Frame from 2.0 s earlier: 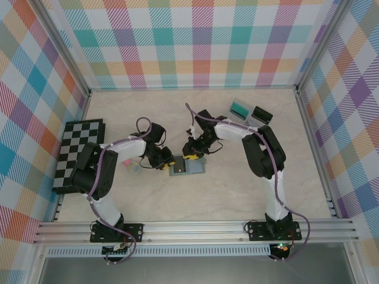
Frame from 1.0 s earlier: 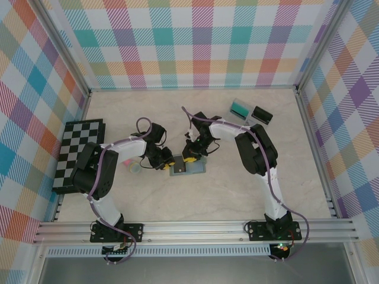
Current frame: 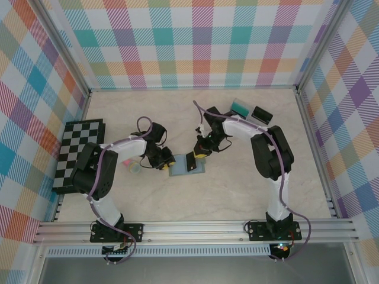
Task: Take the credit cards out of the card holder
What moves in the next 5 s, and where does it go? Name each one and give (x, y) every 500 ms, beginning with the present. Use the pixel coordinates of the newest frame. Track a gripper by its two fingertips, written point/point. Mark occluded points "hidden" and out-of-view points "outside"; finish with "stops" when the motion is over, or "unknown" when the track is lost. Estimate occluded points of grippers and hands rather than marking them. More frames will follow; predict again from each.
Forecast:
black credit card: (191, 162) (190, 153) (189, 145) (188, 139) (189, 139) (188, 137) (189, 128) (215, 115) (243, 108) (264, 106) (263, 112)
robot's left gripper: (171, 164)/(175, 162) (171, 152)/(182, 145) (184, 142)/(188, 138) (186, 138)/(188, 135) (187, 134)/(187, 134) (186, 132)/(186, 132) (181, 134)/(184, 130) (157, 143)/(173, 134) (150, 148)/(168, 140) stops
robot's right gripper: (196, 156)/(196, 156) (198, 146)/(198, 146) (194, 137)/(194, 137) (195, 135)/(195, 135) (195, 135)/(196, 135) (192, 133)/(193, 136) (192, 130)/(192, 130) (217, 110)/(217, 110) (261, 102)/(261, 102) (268, 104)/(268, 104) (267, 108)/(267, 108)

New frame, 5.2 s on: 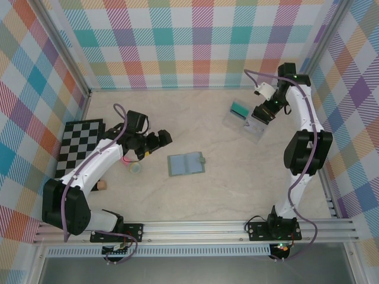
robot's left gripper: (152, 148)/(170, 140) (154, 148)/(171, 141) (155, 150)/(171, 142) (155, 150)/(172, 142) (155, 150)/(172, 142) (155, 152)/(171, 144) (155, 157)/(171, 149) (166, 164)/(178, 158) (171, 163)/(179, 159) (172, 163)/(178, 160) (179, 160)/(180, 160)
robot's right gripper: (268, 109)/(268, 109) (267, 109)/(267, 109) (265, 109)/(265, 109) (263, 112)/(263, 111) (263, 110)/(265, 108) (248, 105)/(262, 97) (221, 131)/(239, 126) (221, 141)/(240, 143) (222, 141)/(241, 145) (198, 151)/(211, 153) (196, 157)/(203, 157)

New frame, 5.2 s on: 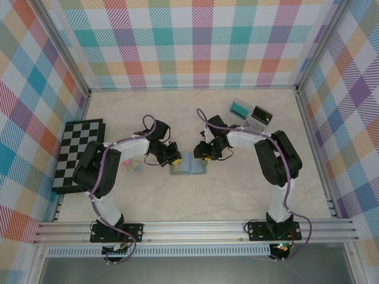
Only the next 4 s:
robot's left gripper: (182, 159)/(182, 158) (187, 158)/(189, 157) (182, 157)/(189, 153) (146, 138)/(167, 133) (113, 149)/(137, 145) (104, 154)/(126, 149) (115, 147)/(136, 146) (120, 137)/(140, 137) (122, 138)/(141, 138)
robot's right gripper: (196, 157)/(203, 158) (196, 157)/(203, 157) (197, 152)/(207, 153) (219, 121)/(241, 121) (251, 132)/(273, 134) (251, 145)/(272, 145) (250, 137)/(271, 137) (253, 134)/(274, 135) (254, 136)/(274, 137)

